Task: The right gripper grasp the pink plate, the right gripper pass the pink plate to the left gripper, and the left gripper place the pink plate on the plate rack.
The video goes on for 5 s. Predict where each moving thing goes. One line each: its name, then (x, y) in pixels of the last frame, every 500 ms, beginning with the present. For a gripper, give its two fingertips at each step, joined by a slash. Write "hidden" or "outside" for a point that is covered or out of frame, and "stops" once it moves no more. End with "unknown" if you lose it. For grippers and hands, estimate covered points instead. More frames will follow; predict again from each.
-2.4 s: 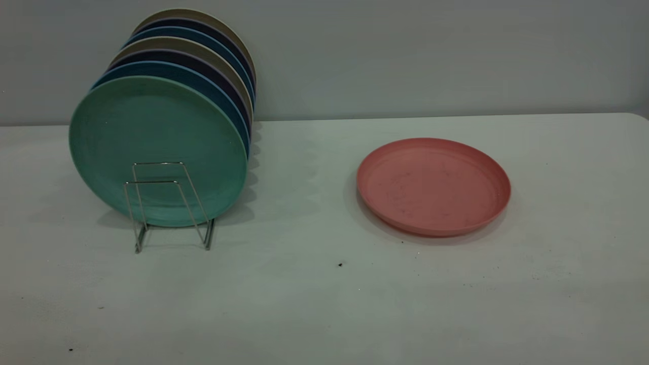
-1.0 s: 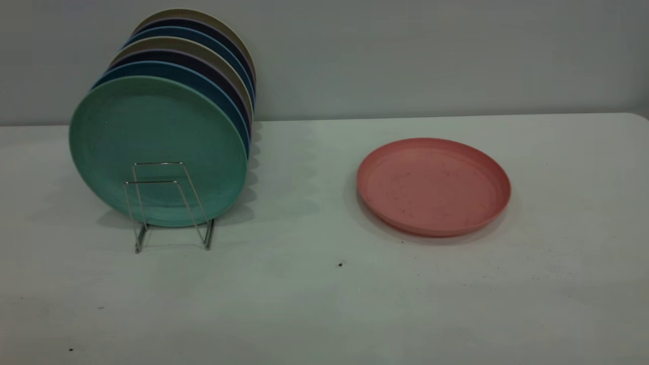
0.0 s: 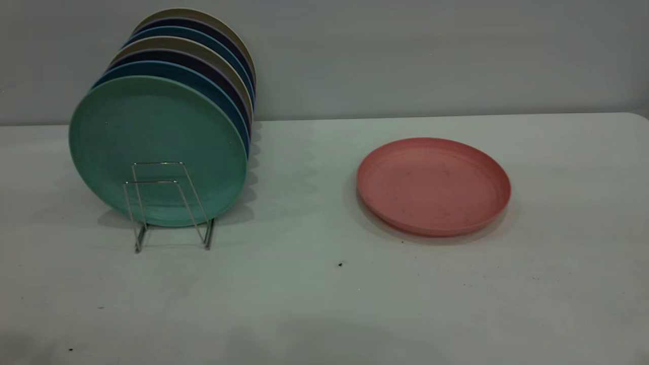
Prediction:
pink plate: (433, 187) (433, 187) (433, 187) (433, 187) (413, 176) (375, 176) (342, 178) (336, 169) (333, 166) (274, 139) (116, 69)
robot's left gripper: outside (46, 66)/(87, 57) (217, 98)/(252, 90) (231, 106)/(266, 99) (234, 94)/(270, 85) (248, 116)/(286, 98) (264, 143)/(302, 127) (272, 139)/(291, 130) (288, 121)/(295, 119) (269, 88)/(274, 88) outside
robot's right gripper: outside (551, 117)/(587, 126) (523, 152)/(550, 165) (497, 189)/(519, 203) (487, 196)/(489, 197) (437, 182)/(438, 182) (407, 186)/(407, 186) (399, 168)/(400, 169) (396, 109)/(407, 126) outside outside

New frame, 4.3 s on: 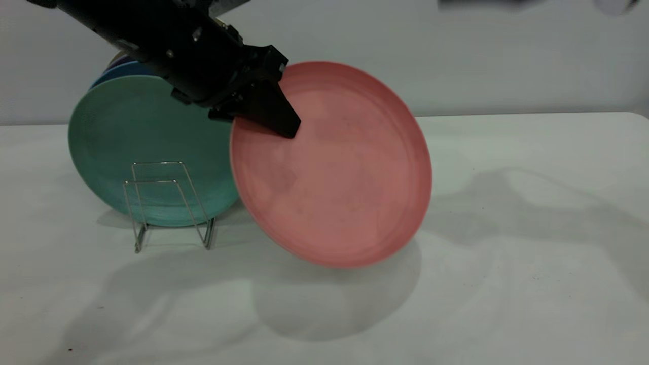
pink plate: (331, 164) (173, 95) (61, 64) (83, 72) (105, 87) (123, 105) (94, 123) (113, 151) (132, 179) stops
robot's left gripper: (289, 128)/(295, 127) outside outside (96, 2)/(93, 12) (127, 27)/(124, 36) (141, 50)/(138, 58) (109, 68)/(107, 76) (115, 88)/(109, 105) (119, 61)/(115, 92) outside outside

